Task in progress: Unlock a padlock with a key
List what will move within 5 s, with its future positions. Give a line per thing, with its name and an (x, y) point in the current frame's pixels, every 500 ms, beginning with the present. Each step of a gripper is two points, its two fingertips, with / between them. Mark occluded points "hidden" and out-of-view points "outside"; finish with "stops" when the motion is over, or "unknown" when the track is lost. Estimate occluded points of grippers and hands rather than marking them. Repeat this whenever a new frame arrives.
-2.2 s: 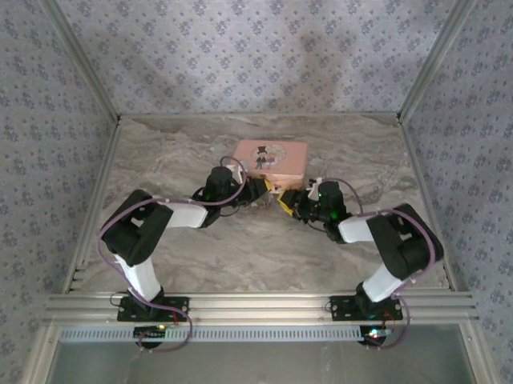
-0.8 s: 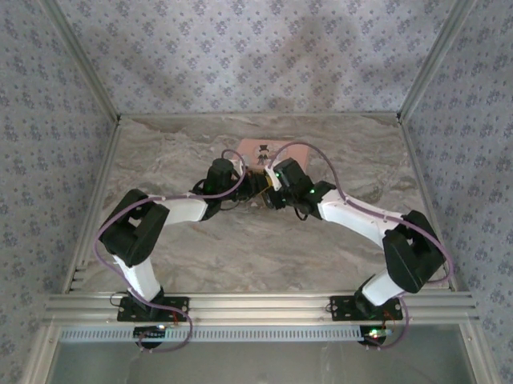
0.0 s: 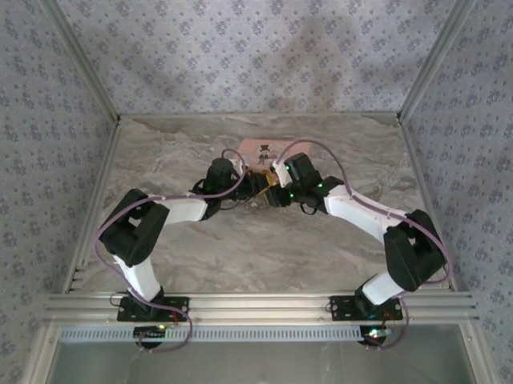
pink suitcase-style box: (273, 166) (273, 166) (273, 166) (272, 165) (271, 168) (269, 172) (268, 172) (268, 172) (267, 173) (269, 178) (273, 185)
small padlock: (269, 186) (268, 186) (268, 186) (267, 185) (266, 192) (264, 199) (261, 198) (260, 198) (260, 199) (260, 202) (261, 207)
small blue key: (268, 195) (268, 194) (267, 194) (268, 194) (267, 200) (265, 206) (261, 205) (258, 204) (258, 205) (260, 210) (265, 217)
robot's left gripper: (270, 180)/(271, 180) (271, 181)/(272, 180) (271, 180)/(272, 179) (270, 180)/(271, 179) (268, 184)/(270, 183) (262, 204)/(269, 200) (247, 193)/(254, 188) (237, 190)/(245, 185) (234, 189)/(242, 183) (232, 189)/(241, 183) (218, 174)/(228, 167)
robot's right gripper: (268, 194)/(277, 190) (266, 192)/(277, 187) (266, 190)/(275, 186) (269, 188)/(270, 188) (269, 198)/(278, 193) (272, 202)/(281, 200) (264, 210)/(274, 206) (255, 209)/(266, 205) (259, 207)/(264, 206) (263, 213)/(264, 213) (266, 221)/(267, 220)

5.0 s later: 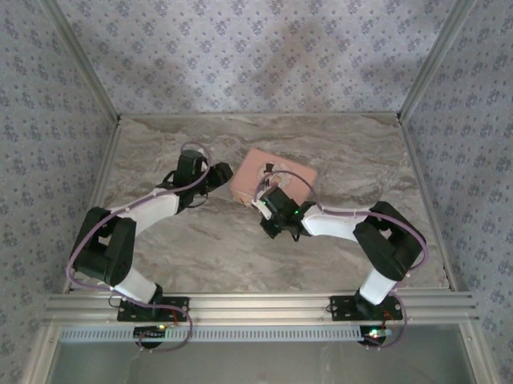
small blue key: (265, 217) (266, 217) (264, 218) (261, 218) (272, 214) (309, 207) (341, 201) stops
robot's left gripper: (219, 175)/(229, 169) (226, 170)/(232, 166) (230, 172)/(237, 168) (231, 174)/(237, 170) (216, 175)/(226, 169) (198, 180)/(214, 174) (187, 185)/(205, 179) (184, 190)/(202, 183) (173, 189)/(198, 178) (135, 188)/(163, 180) (141, 193)/(168, 188)
robot's right gripper: (265, 220)/(266, 220) (266, 219)/(266, 218) (260, 219)/(260, 218) (254, 215)/(255, 214) (254, 199)/(254, 199) (313, 182)/(314, 181) (344, 198)/(344, 199) (343, 199)/(346, 200) (339, 176)/(365, 185) (359, 179)/(387, 186) (351, 184)/(379, 189)

